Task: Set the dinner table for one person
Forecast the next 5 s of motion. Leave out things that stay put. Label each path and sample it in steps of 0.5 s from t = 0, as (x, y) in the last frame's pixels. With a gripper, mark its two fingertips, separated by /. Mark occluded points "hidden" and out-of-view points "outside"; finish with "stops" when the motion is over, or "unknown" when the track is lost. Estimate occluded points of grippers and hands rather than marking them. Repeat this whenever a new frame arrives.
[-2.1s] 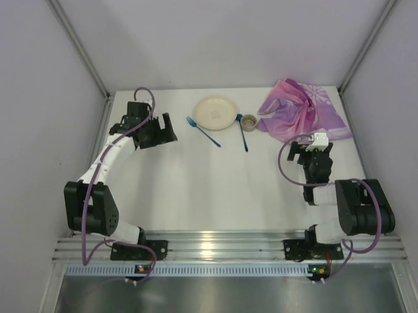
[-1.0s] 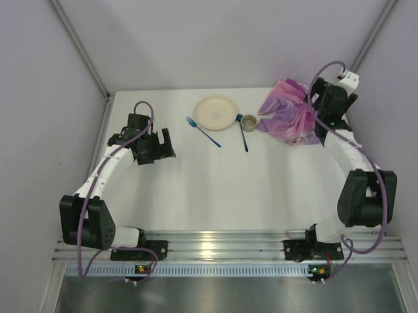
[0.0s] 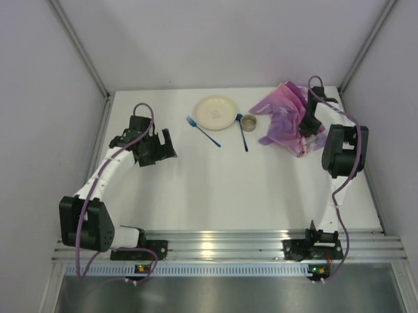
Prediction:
pink and purple placemat: (295, 119) (301, 165) (299, 177) (300, 178) (299, 179) (280, 182) (241, 187) (228, 189) stops
blue spoon: (242, 131) (242, 131) (242, 131) (242, 131) (240, 131) (231, 133) (226, 135) stops
robot's left gripper: (157, 162)/(177, 156) (206, 163)/(225, 165) (254, 170)/(273, 177) (252, 170)/(269, 176) (268, 182)/(268, 182) (233, 176)/(233, 176) (172, 181)/(173, 181) (161, 162)/(184, 162) (170, 155)/(186, 155) (171, 165)/(184, 166) (179, 162)/(179, 162)
robot's right gripper: (303, 137)/(303, 137) (312, 176)/(317, 178) (308, 178)/(331, 190) (309, 178)/(333, 190) (309, 178)/(333, 189) (309, 175)/(333, 186) (303, 170)/(325, 182) (299, 169)/(321, 181) stops

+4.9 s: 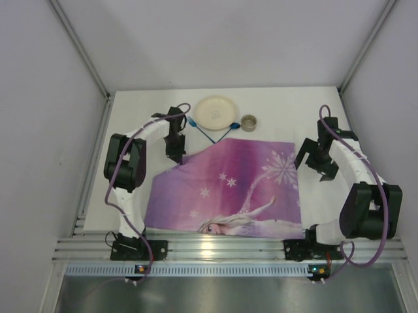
pink and purple placemat: (228, 189) (223, 189) (223, 189) (222, 189) (215, 185) stops
cream plate: (216, 113) (216, 113) (216, 113) (215, 113) (215, 113) (213, 112) (201, 116) (201, 119) (207, 115) (208, 128) (205, 179)
blue fork: (202, 131) (199, 129) (199, 129) (199, 129) (198, 128) (198, 129) (196, 132) (190, 134) stops
blue spoon: (226, 134) (225, 133) (225, 133) (225, 133) (223, 133) (223, 132) (217, 132) (220, 129) stops
robot's left gripper: (181, 164)/(181, 164) (148, 140)/(170, 140) (159, 150)/(180, 149) (167, 156)/(179, 155) (152, 153)/(172, 149) (151, 155)/(170, 151) (149, 157)/(169, 154) (147, 156)/(167, 153) (144, 153)/(165, 150) (142, 150)/(163, 147) (141, 149)/(163, 145)
robot's right gripper: (298, 169)/(319, 179) (266, 149)/(288, 155) (222, 117)/(240, 122) (218, 119)/(235, 125) (215, 130)/(231, 135) (216, 125)/(228, 129) (219, 124)/(221, 124) (223, 119)/(223, 119) (228, 110)/(228, 110) (233, 131)/(233, 131) (230, 173)/(230, 173)

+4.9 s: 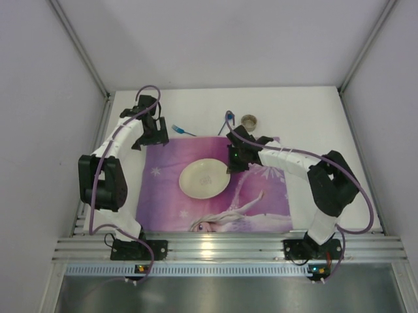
blue spoon: (223, 127) (223, 127) (223, 127) (223, 127) (221, 126) (222, 123) (238, 103) (269, 173) (261, 191) (253, 189) (253, 189)
robot's left gripper: (141, 149)/(163, 145) (141, 148)/(162, 144) (145, 150)/(166, 145) (144, 151)/(166, 146) (144, 153)/(165, 147) (144, 156)/(165, 150) (144, 154)/(166, 149) (150, 158)/(171, 153) (149, 161)/(170, 156) (147, 165)/(169, 160) (145, 162)/(167, 157)
robot's right gripper: (228, 172)/(228, 172) (225, 169)/(242, 169) (212, 110)/(228, 114) (219, 120)/(232, 123) (220, 119)/(224, 120) (222, 119)/(222, 119) (238, 91)/(238, 91) (269, 158)/(269, 158) (261, 179)/(261, 179) (240, 157)/(257, 153) (252, 117)/(266, 119)

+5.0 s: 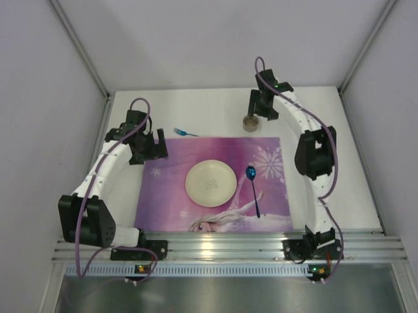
blue fork: (192, 135) (192, 135) (192, 135) (192, 135) (193, 135) (196, 131) (199, 120) (199, 119) (189, 144) (180, 169) (182, 167)
small beige cup: (250, 123) (251, 123) (255, 121) (265, 138) (261, 150) stops
robot's left gripper: (145, 162)/(167, 157) (142, 154)/(164, 149) (156, 136)/(176, 130) (169, 135)/(186, 127) (173, 132)/(189, 125) (184, 128)/(187, 126) (188, 118)/(188, 118) (182, 106)/(182, 106) (174, 125)/(174, 125) (171, 145)/(171, 145) (179, 141)/(179, 141)
robot's right gripper: (251, 117)/(266, 119) (253, 125)/(257, 125) (262, 122)/(262, 122) (274, 153)/(274, 153) (268, 150)/(270, 151) (268, 145)/(277, 147) (282, 154)/(290, 157) (284, 151)/(291, 153) (281, 155)/(286, 156) (277, 161)/(281, 162) (277, 162)/(282, 163)

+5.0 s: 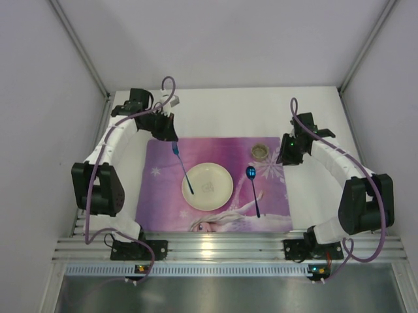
blue fork: (182, 167) (180, 180) (169, 180) stops
robot's left gripper: (179, 140)/(179, 140) (183, 153)/(183, 153) (173, 157)/(173, 157) (161, 138)/(177, 149) (146, 123)/(168, 125) (126, 160)/(144, 151) (132, 159)/(150, 153) (141, 156)/(161, 154) stops
robot's right gripper: (277, 162)/(282, 163) (276, 164)/(280, 165) (275, 166)/(278, 167) (276, 167)/(279, 168) (274, 151)/(279, 152) (275, 126)/(292, 132) (277, 122)/(298, 130) (264, 129)/(285, 136) (261, 142)/(282, 146) (283, 148)/(305, 146) (286, 145)/(308, 144)

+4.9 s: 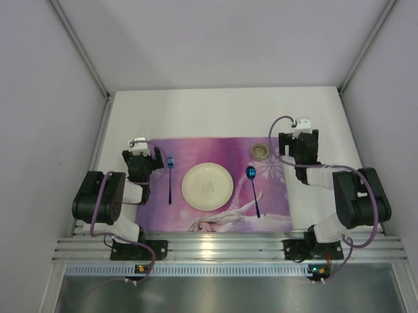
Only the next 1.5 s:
robot's right gripper: (285, 143)/(306, 141) (288, 151)/(310, 149) stops

